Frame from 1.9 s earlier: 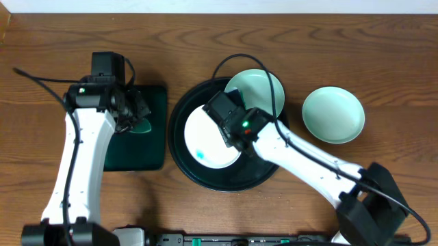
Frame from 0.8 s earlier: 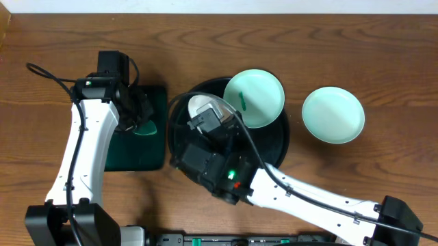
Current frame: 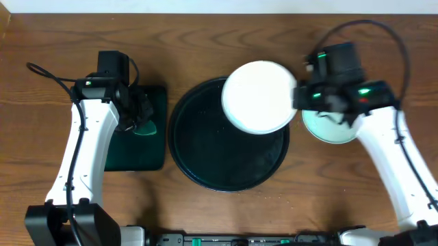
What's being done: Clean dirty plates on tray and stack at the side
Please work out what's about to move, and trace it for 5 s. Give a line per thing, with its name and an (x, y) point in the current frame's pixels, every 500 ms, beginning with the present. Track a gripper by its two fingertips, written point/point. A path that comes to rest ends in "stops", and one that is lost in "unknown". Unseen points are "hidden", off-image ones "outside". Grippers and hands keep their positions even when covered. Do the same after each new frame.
white plate: (259, 97) (353, 93) (337, 111) (333, 115) stops
mint green plate: hidden (254, 98) (254, 98) (254, 98) (254, 98) (253, 100) (244, 111) (226, 129) stops
green sponge: (144, 126) (144, 126) (144, 126) (144, 126) (144, 126) (144, 126) (145, 126) (153, 126) (178, 126) (207, 127) (221, 124)
robot's left gripper: (141, 118)/(143, 117) (141, 118)/(143, 117) (141, 118)/(143, 117) (141, 118)/(143, 117) (141, 117)/(143, 116) (141, 117)/(143, 116) (141, 117)/(143, 117) (148, 117)/(150, 117) (175, 112)/(177, 112) (214, 133)/(215, 133) (226, 116)/(228, 115)
robot's right gripper: (293, 95)/(293, 95) (384, 108)/(384, 108) (356, 122)/(365, 128) (310, 76)/(332, 79) (271, 88)/(286, 84) (276, 92)/(279, 91) (272, 96)/(272, 96) (253, 124)/(253, 124) stops

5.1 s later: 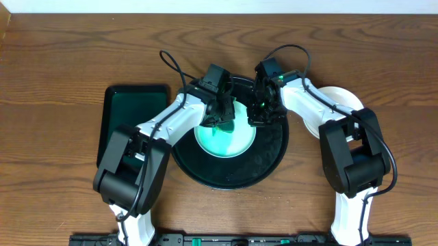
mint green plate: (225, 128) (225, 128) (224, 123) (224, 124) (224, 124) (223, 124) (229, 107) (233, 95) (231, 103) (262, 106) (322, 96)
green sponge: (224, 124) (211, 133) (216, 119) (206, 125) (220, 128) (173, 112) (139, 114) (135, 118) stops
robot's left gripper: (225, 115)/(226, 115) (211, 127)/(212, 127) (216, 110)/(218, 110) (207, 124)/(209, 123) (221, 120)/(222, 120) (169, 101)/(171, 100) (129, 104)/(131, 104) (131, 109)/(133, 108) stops
robot's right gripper: (253, 124)/(253, 124) (253, 124)/(253, 124) (252, 124)/(252, 124) (252, 123)/(252, 123) (252, 123)/(252, 123) (252, 124)/(252, 124) (261, 97)/(261, 97) (251, 92)/(251, 92) (249, 94)/(249, 94) (283, 91)/(283, 91) (361, 115)/(361, 115)

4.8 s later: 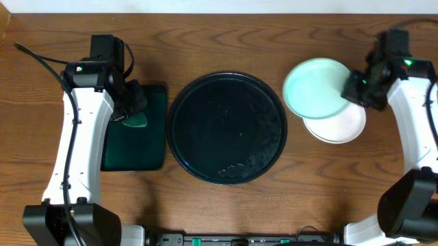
mint green plate: (318, 89) (328, 106) (333, 113) stops
green sponge: (135, 118) (135, 118) (135, 123) (137, 132) (139, 131) (140, 127) stops
robot's left gripper: (132, 109)/(133, 108) (132, 109)/(133, 108) (132, 109)/(133, 108) (134, 125)/(139, 124) (119, 124)/(143, 119) (102, 108)/(130, 101) stops
robot's right gripper: (350, 96)/(350, 96) (363, 119)/(367, 122) (340, 88)/(354, 94) (308, 88)/(323, 90) (302, 94)/(317, 95) (312, 82)/(340, 82) (342, 130)/(391, 125) (316, 120)/(358, 99) (295, 156)/(327, 135) stops

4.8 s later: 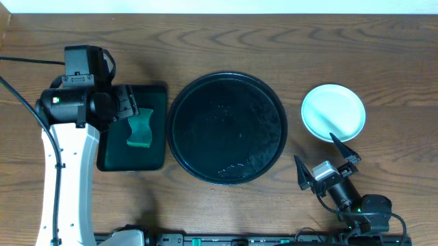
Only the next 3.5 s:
robot's left gripper: (102, 108)/(130, 101) (100, 105)/(128, 99) (96, 135)/(124, 128) (104, 139)/(132, 134) (110, 143)/(137, 139) stops

